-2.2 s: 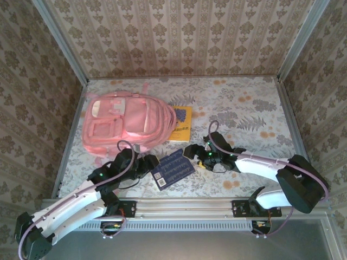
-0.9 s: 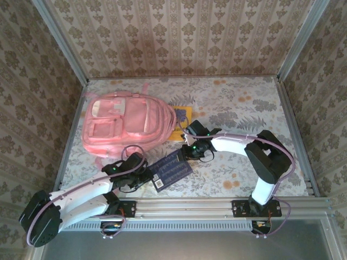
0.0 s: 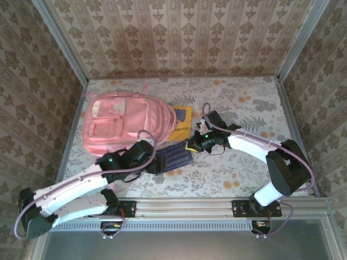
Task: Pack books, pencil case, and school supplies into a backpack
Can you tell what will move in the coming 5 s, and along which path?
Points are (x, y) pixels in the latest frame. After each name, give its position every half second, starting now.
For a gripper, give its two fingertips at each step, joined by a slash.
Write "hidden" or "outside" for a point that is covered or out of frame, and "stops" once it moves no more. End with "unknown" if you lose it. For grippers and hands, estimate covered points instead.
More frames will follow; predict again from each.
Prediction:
dark blue book: (173, 158) (174, 154) (177, 149) (176, 144) (175, 141) (177, 143) (174, 134) (178, 121) (183, 115) (193, 113) (204, 115)
robot's left gripper: (142, 153)/(156, 156) (163, 144)/(171, 157) (163, 144)/(169, 160) (165, 143)/(167, 158) (163, 141)/(164, 143) (161, 143)/(162, 144) (155, 135)/(156, 136) (161, 123)/(162, 122) (167, 117)/(167, 116) (170, 116)/(170, 116) (140, 115)/(150, 106)
robot's right gripper: (187, 148)/(187, 148) (189, 147)/(190, 147) (192, 142)/(193, 142) (194, 139)/(194, 140) (194, 136)/(194, 136) (197, 129)/(203, 140) (218, 124)/(227, 132) (208, 130)/(214, 139) (194, 124)/(196, 135) (197, 118)/(197, 120) (219, 120)/(220, 121)

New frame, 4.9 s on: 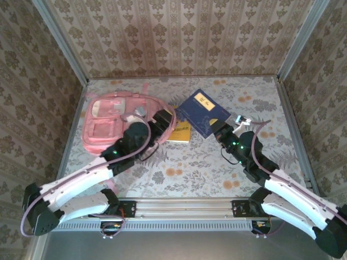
pink backpack: (127, 124) (128, 125) (129, 126) (129, 126) (129, 126) (136, 125) (142, 128) (148, 132) (149, 133) (149, 132) (146, 132)
dark blue book: (203, 113) (208, 121) (213, 128) (216, 134) (215, 135) (215, 133) (201, 133) (185, 133) hidden hidden hidden
robot's left gripper: (153, 118)/(160, 109) (128, 116)/(141, 112) (138, 114)/(146, 113) (139, 114)/(147, 113) (142, 113)/(145, 113) (136, 105)/(136, 105) (122, 111)/(122, 111) (133, 106)/(133, 106) (135, 105)/(135, 105) (133, 103)/(134, 103) (129, 103)/(129, 103)
robot's right gripper: (212, 120)/(213, 121) (223, 130)/(225, 130) (224, 135)/(226, 135) (224, 137)/(226, 138) (224, 138)/(225, 139) (224, 136)/(226, 136) (208, 132)/(209, 132) (190, 136)/(191, 136) (167, 127)/(167, 128) (136, 130)/(140, 133) (137, 128)/(152, 135)

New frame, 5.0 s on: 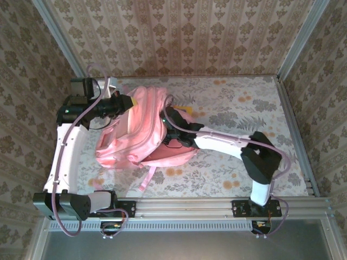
pink backpack: (146, 132) (138, 132) (119, 135) (114, 141) stops
yellow book: (177, 124) (177, 124) (177, 124) (177, 124) (177, 124) (176, 124) (176, 124) (176, 123) (184, 131) (192, 140) (195, 141)
robot's left gripper: (129, 103)/(129, 103) (107, 107)/(107, 107) (91, 110)/(91, 110) (120, 103)/(132, 102) (154, 120)/(163, 120) (156, 124)/(163, 123) (162, 126)/(165, 125) (162, 126)/(165, 126) (155, 126)/(164, 124) (162, 149)/(172, 145) (174, 148)/(181, 143)
robot's right gripper: (138, 128)/(152, 135) (164, 124)/(179, 126) (182, 115)/(198, 118) (189, 123)/(200, 127) (187, 122)/(194, 126) (185, 125)/(190, 128) (185, 125)/(189, 127) (182, 124)/(183, 125) (190, 131)/(191, 131) (200, 139)/(201, 140) (202, 139)/(203, 140)

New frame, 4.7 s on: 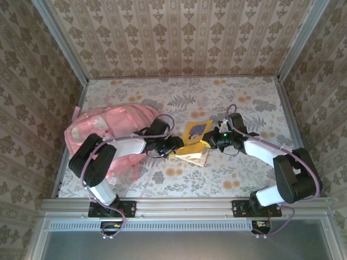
yellow book: (194, 142) (195, 141) (198, 139) (200, 139) (201, 142) (202, 143) (202, 143) (200, 141) (197, 138) (198, 138) (193, 131)
robot's left gripper: (170, 149)/(178, 144) (175, 147)/(181, 141) (176, 142)/(178, 140) (180, 138)/(181, 137) (181, 136)/(181, 136) (180, 134)/(185, 131) (181, 140)/(187, 139) (181, 140)/(187, 140) (170, 141)/(180, 138) (184, 138)/(188, 133) (184, 129)/(185, 128)
robot's right gripper: (201, 140)/(202, 140) (203, 139)/(203, 139) (204, 139)/(205, 140) (204, 138)/(208, 145) (212, 139)/(225, 150) (212, 143)/(221, 151) (211, 143)/(217, 147) (213, 140)/(213, 140) (208, 133)/(209, 133) (207, 133)/(207, 133) (211, 134)/(217, 141)

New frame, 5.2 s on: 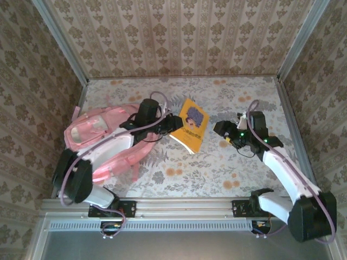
yellow book: (190, 126) (187, 120) (183, 115) (179, 110) (184, 122) (186, 129) (184, 129) (182, 129) (179, 124) (191, 121) (205, 127)
robot's left gripper: (178, 121)/(179, 120) (161, 112)/(163, 111) (160, 113)/(161, 111) (163, 116)/(164, 114) (141, 117)/(150, 106) (153, 128)/(160, 120) (160, 118)/(160, 117) (156, 120)/(156, 119) (152, 119)/(153, 118) (144, 127)/(147, 121) (111, 121)/(122, 112)
robot's right gripper: (214, 128)/(224, 136) (207, 125)/(214, 134) (193, 123)/(195, 135) (186, 118)/(187, 121) (198, 125)/(199, 127) (195, 133)/(196, 134) (194, 134)/(194, 135) (192, 133)/(193, 139) (189, 131)/(191, 134) (194, 130)/(195, 131) (217, 135)/(218, 136)

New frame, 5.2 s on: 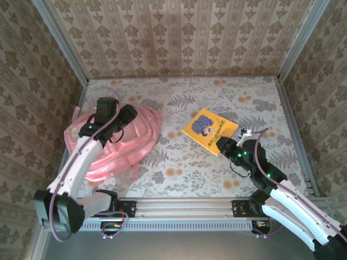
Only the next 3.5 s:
pink backpack: (112, 140) (112, 141) (122, 138) (142, 132) (157, 127) (170, 124) (173, 125) (173, 124)
yellow book: (210, 131) (213, 134) (219, 135) (226, 136) (222, 140) (216, 143) (202, 132) (196, 123)
robot's left gripper: (113, 120)/(124, 112) (120, 120)/(129, 113) (127, 117)/(132, 113) (154, 105)/(154, 105) (178, 104)/(178, 104) (174, 99)/(174, 99) (169, 90)/(169, 90) (168, 88)/(168, 88)
robot's right gripper: (217, 138)/(218, 139) (220, 141)/(221, 142) (221, 142)/(222, 143) (232, 143)/(234, 144) (239, 147)/(241, 148) (226, 149)/(228, 150) (212, 136)/(214, 137) (210, 126)/(211, 127)

